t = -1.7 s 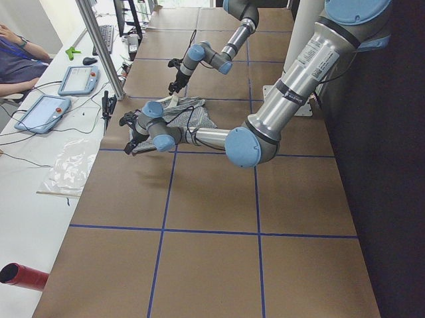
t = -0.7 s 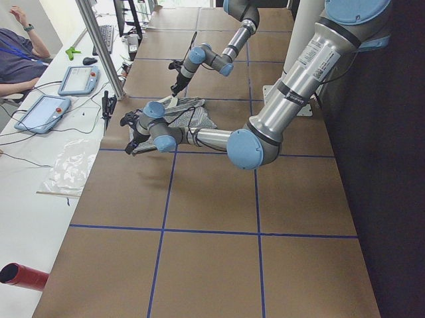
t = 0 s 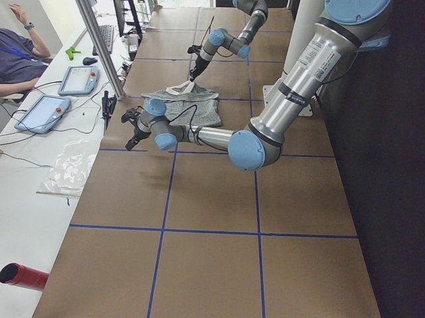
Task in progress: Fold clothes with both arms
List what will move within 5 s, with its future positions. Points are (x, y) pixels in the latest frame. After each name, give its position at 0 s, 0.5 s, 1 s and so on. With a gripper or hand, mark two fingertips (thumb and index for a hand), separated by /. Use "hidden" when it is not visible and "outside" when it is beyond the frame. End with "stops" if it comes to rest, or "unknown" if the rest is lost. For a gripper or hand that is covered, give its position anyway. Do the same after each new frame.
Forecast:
striped shirt with cream collar: (181, 108) (185, 104) (188, 102) stops
human hand with wristwatch: (10, 9)/(10, 5) (10, 9)/(10, 3) (9, 9)/(9, 5) (6, 12)/(5, 11) (3, 15)/(1, 18) stops
robot's left gripper: (129, 149)/(140, 139) (130, 148)/(141, 138) (131, 148)/(142, 137) (133, 147)/(144, 136) (134, 146)/(145, 135) stops
robot's right gripper: (189, 81)/(190, 81) (200, 79)/(201, 78) (203, 76)/(206, 72) (208, 69)/(209, 61) (205, 71)/(205, 64) (205, 72)/(201, 62) (212, 82)/(205, 71) (220, 93)/(212, 82) (225, 95)/(219, 87) (226, 95)/(220, 88) (223, 92)/(221, 89)

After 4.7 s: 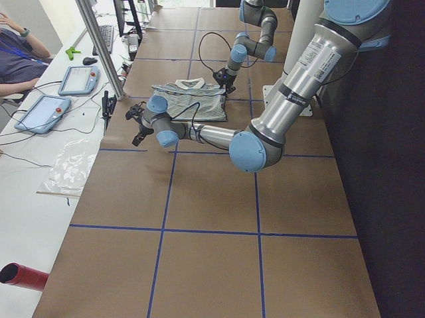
robot's right gripper: (225, 94)/(221, 89) (223, 92)/(221, 88) (223, 92)/(221, 89) (221, 88)/(221, 88) (223, 81)/(223, 81) (226, 81)/(225, 79) (224, 79)/(219, 69) (212, 86)/(207, 76) (210, 89)/(207, 82) stops

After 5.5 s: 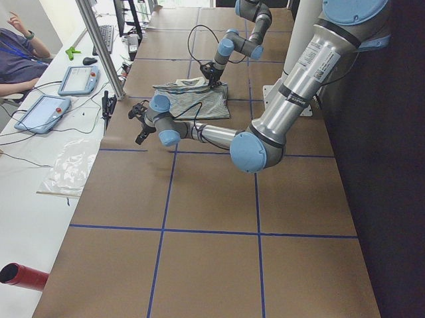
human hand with wristwatch: (7, 21)/(10, 12) (13, 24)/(17, 17) (15, 28)/(18, 25) (13, 34)/(15, 36) (13, 36)/(14, 39) (12, 37)/(13, 40) stops
robot's left gripper: (140, 143)/(150, 131) (140, 142)/(150, 131) (140, 142)/(150, 131) (140, 143)/(150, 131) (141, 143)/(151, 131) (151, 133)/(159, 120) (186, 115)/(190, 99) (216, 109)/(215, 99) (224, 113)/(222, 105) (226, 115)/(224, 107) (228, 116)/(226, 108)
robot's right gripper: (211, 88)/(209, 85) (210, 86)/(210, 86) (207, 79)/(207, 79) (213, 76)/(213, 76) (213, 79)/(209, 71) (209, 73)/(207, 66) (208, 66)/(211, 63) (208, 62)/(212, 60) stops

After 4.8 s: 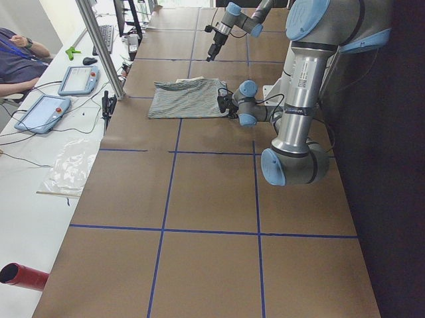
human hand with wristwatch: (11, 38)/(11, 41) (12, 38)/(10, 43) (13, 28)/(14, 29) (13, 17)/(19, 12) (9, 18)/(12, 16) (4, 20)/(3, 22) (2, 20)/(0, 24) stops
robot's right gripper: (207, 61)/(212, 60) (207, 61)/(212, 60) (207, 61)/(212, 60) (208, 63)/(213, 62) (215, 75)/(221, 74) (218, 85)/(224, 82) (218, 88)/(224, 84) (217, 90)/(223, 86) (217, 91)/(223, 87) (219, 90)/(220, 89) (220, 89)/(220, 89)

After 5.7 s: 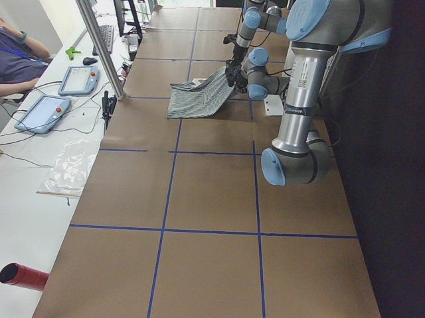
robot's left gripper: (235, 90)/(234, 89) (241, 82)/(241, 82) (227, 86)/(227, 85) (207, 91)/(206, 90) (190, 97)/(190, 96) (185, 104)/(185, 103) (183, 107)/(184, 102) (177, 118)/(182, 105) (177, 119)/(182, 106) (177, 117)/(182, 104) (177, 115)/(182, 102)
robot's right gripper: (229, 75)/(229, 75) (237, 66)/(238, 66) (222, 69)/(222, 69) (206, 78)/(207, 78) (197, 83)/(197, 83) (192, 84)/(192, 84) (189, 84)/(192, 82) (190, 87)/(196, 80) (198, 95)/(202, 86) (193, 95)/(196, 85) (175, 90)/(180, 81)

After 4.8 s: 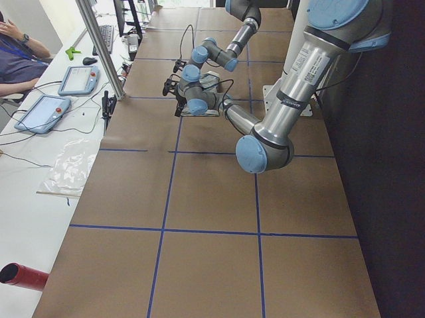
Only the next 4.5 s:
robot's left gripper: (177, 115)/(182, 102) (178, 115)/(182, 102) (179, 112)/(183, 98) (180, 111)/(185, 98) (180, 108)/(186, 95) (180, 106)/(186, 93) (180, 105)/(186, 92) (180, 105)/(186, 92) (182, 104)/(188, 92) (178, 104)/(187, 93)
robot's right gripper: (181, 93)/(186, 84) (166, 83)/(171, 74) (172, 74)/(177, 66) (187, 68)/(191, 60) (200, 76)/(203, 68) (206, 81)/(209, 74) (210, 85)/(212, 77) (208, 85)/(211, 77) (202, 71)/(206, 64) (196, 43)/(197, 35)

